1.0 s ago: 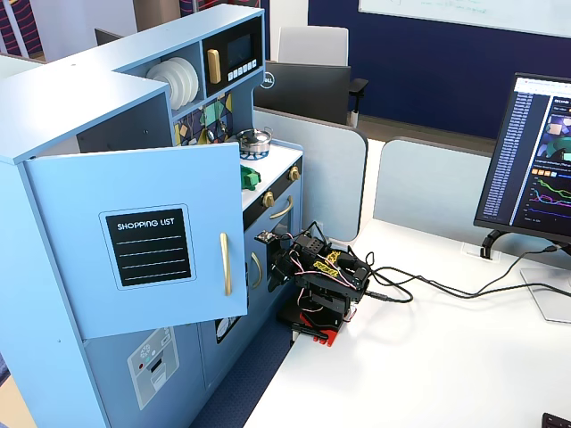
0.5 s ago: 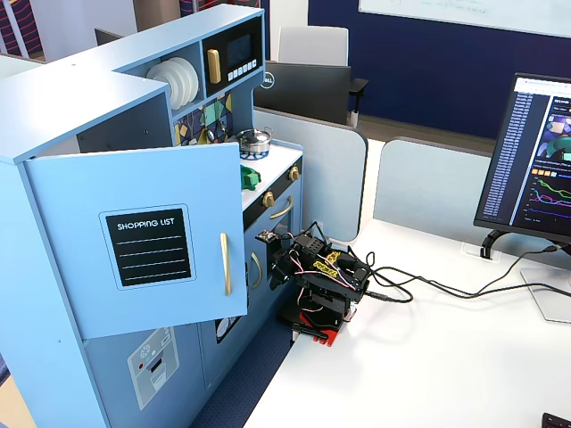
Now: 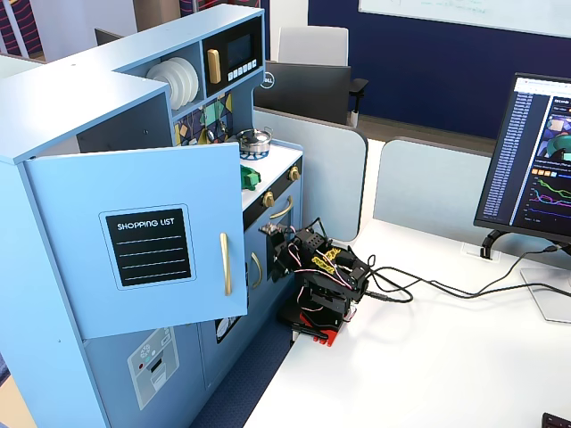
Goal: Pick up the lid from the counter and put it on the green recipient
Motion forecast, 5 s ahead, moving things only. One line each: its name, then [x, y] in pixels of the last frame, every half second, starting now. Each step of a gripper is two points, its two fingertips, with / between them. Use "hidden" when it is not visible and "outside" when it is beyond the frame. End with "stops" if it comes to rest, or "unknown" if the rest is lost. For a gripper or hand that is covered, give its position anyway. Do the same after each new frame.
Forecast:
green lid: [235, 174] [235, 174] [235, 174] [235, 174] [235, 173] [235, 172] [235, 167] [228, 153] [208, 149] hidden hidden
black robot gripper: [273, 282]/[275, 280] [261, 210]/[267, 209] [254, 200]/[265, 197] [246, 190]/[263, 185] [245, 187]/[258, 182] [243, 184]/[254, 179] [243, 178]/[251, 174] [236, 163]/[243, 159] [218, 158]/[224, 154] [205, 171]/[211, 166] [203, 183]/[210, 178]

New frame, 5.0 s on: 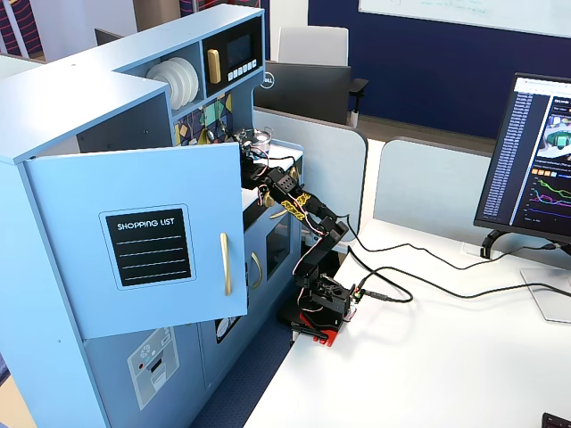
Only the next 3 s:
black robot gripper: [203, 183]/[210, 178] [203, 185]/[213, 178] [203, 182]/[215, 174] [234, 188]/[244, 175] [265, 276]/[269, 272] [267, 292]/[269, 290] [268, 292]/[271, 290]

